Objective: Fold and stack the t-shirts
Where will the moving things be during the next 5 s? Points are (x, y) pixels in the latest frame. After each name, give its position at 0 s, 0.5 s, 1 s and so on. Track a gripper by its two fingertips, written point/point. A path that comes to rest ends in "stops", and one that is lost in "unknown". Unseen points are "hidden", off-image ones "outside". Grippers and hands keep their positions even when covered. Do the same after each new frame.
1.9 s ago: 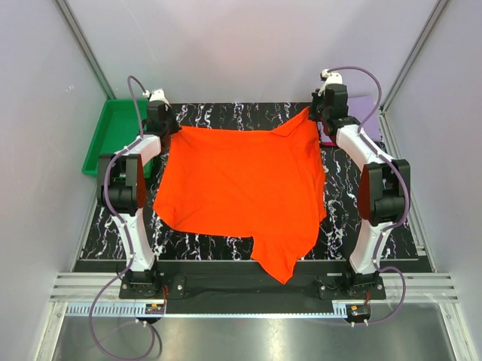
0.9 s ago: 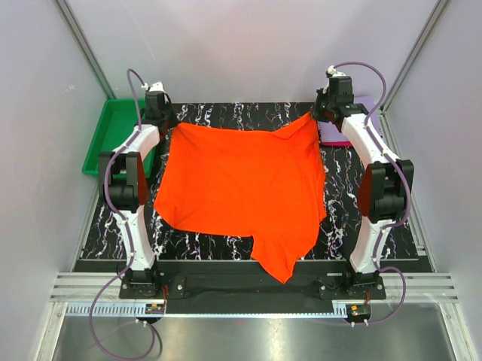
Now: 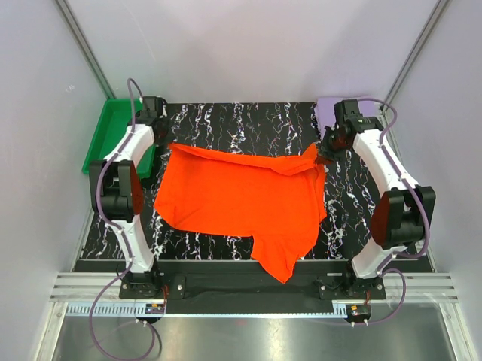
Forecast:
robot's left gripper: (170, 142)/(170, 142) (167, 159)/(167, 159) (167, 166)/(167, 166) (158, 171)/(174, 167) (177, 151)/(181, 150) (180, 160)/(183, 159) (180, 162)/(181, 161) (175, 162)/(182, 159) (171, 154)/(183, 150) (175, 195)/(183, 192) (164, 215)/(178, 208)
robot's right gripper: (317, 162)/(317, 162) (320, 178)/(320, 178) (318, 191)/(318, 191) (316, 202)/(323, 205) (326, 162)/(334, 167) (315, 160)/(323, 166) (325, 168)/(325, 168) (327, 164)/(327, 164) (325, 162)/(342, 170) (282, 216)/(295, 217) (284, 225)/(296, 226)

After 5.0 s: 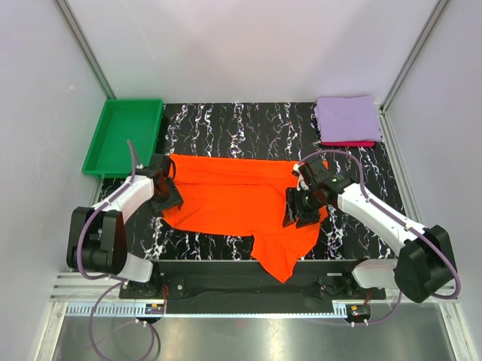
robot's left gripper: (164, 215)/(178, 208) (154, 233)/(168, 221) (151, 226)/(166, 213) (153, 222)/(169, 210) (153, 219)/(169, 208) (154, 219)/(170, 208) stops
robot's right gripper: (284, 225)/(296, 226) (275, 202)/(289, 203) (281, 196)/(290, 195) (278, 192)/(282, 192) (286, 185)/(291, 185) (290, 178)/(299, 178) (282, 194)/(285, 193) (285, 194)/(289, 192) (287, 191)/(288, 191) (277, 198)/(277, 198) (269, 201)/(278, 200)

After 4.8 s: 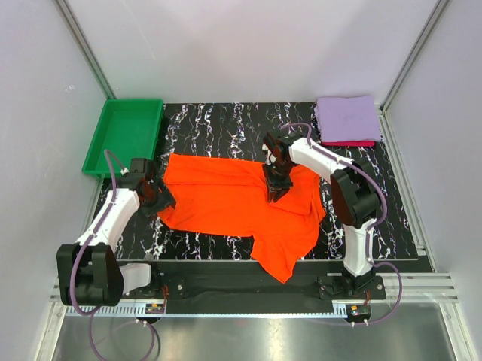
robot's left gripper: (156, 218)/(173, 207) (159, 218)/(176, 207) (162, 217)/(179, 207) (163, 213)/(180, 204) (164, 213)/(181, 203) (164, 212)/(181, 202) (157, 197)/(173, 187) (171, 185)/(184, 178) (168, 204)/(183, 197) (164, 207)/(175, 203) (171, 210)/(171, 210)
robot's right gripper: (270, 201)/(274, 201) (294, 174)/(307, 177) (309, 164)/(326, 171) (308, 164)/(320, 170) (320, 171)/(320, 171) (330, 173)/(330, 173) (316, 166)/(338, 169) (288, 185)/(302, 186) (282, 211)/(296, 211) (283, 212)/(296, 213) (273, 236)/(286, 232)

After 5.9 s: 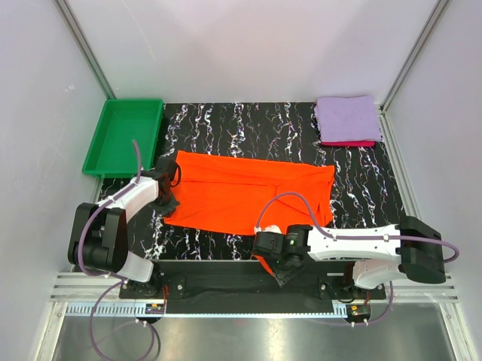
orange t-shirt: (252, 205) (252, 204) (252, 202) (252, 199) (252, 196) (252, 192) (252, 189) (252, 187) stops
robot's left gripper: (168, 215)/(168, 215) (168, 215)/(168, 215) (168, 216)/(168, 216) (167, 215)/(167, 215) (164, 206)/(164, 206) (158, 197)/(158, 197) (162, 183)/(162, 183) (168, 176)/(168, 176) (171, 171)/(171, 171) stops
robot's right gripper: (281, 284)/(288, 279) (277, 283)/(285, 278) (284, 280)/(284, 280) (283, 253)/(283, 253) (301, 228)/(301, 228) (313, 210)/(313, 210) (313, 189)/(313, 189) (315, 180)/(315, 180) (313, 174)/(313, 174) (312, 171)/(312, 171) (310, 165)/(310, 165)

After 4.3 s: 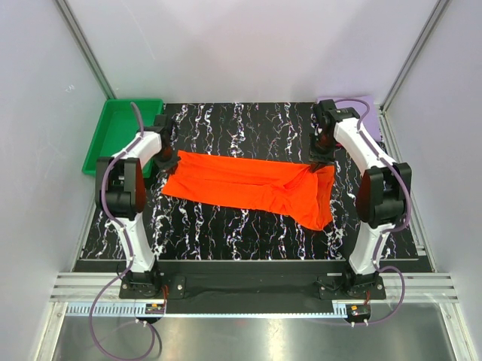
robot's left gripper: (172, 173)/(172, 173) (173, 170)/(173, 170) (173, 171)/(173, 171) (173, 171)/(173, 171) (173, 171)/(173, 171) (169, 175)/(177, 171) (184, 154)/(203, 147) (262, 170)/(279, 176) (279, 166)/(290, 170) (276, 180)/(285, 184) (270, 177)/(273, 177)
robot's right gripper: (312, 171)/(312, 171) (311, 168)/(311, 168) (304, 161)/(304, 161) (297, 158)/(297, 158) (284, 163)/(284, 163) (284, 162)/(284, 162) (292, 162)/(292, 162) (295, 161)/(295, 161) (298, 158)/(298, 158) stops

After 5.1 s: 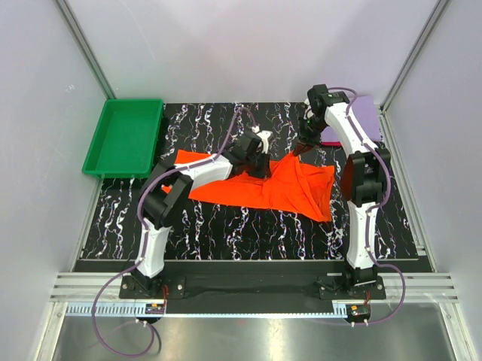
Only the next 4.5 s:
robot's left gripper: (268, 175)/(270, 175) (256, 173)/(269, 176) (241, 168)/(253, 170) (202, 179)/(212, 177) (192, 185)/(201, 182) (189, 189)/(198, 185) (185, 179)/(195, 176) (187, 171)/(197, 168) (188, 169)/(198, 167) (188, 167)/(198, 164)
robot's right gripper: (295, 155)/(295, 155) (285, 158)/(302, 162) (315, 198)/(333, 207) (313, 211)/(323, 227) (320, 211)/(325, 218) (337, 211)/(337, 211) (331, 200)/(346, 213) (331, 160)/(341, 167) (334, 166)/(336, 167) (340, 163)/(352, 172)

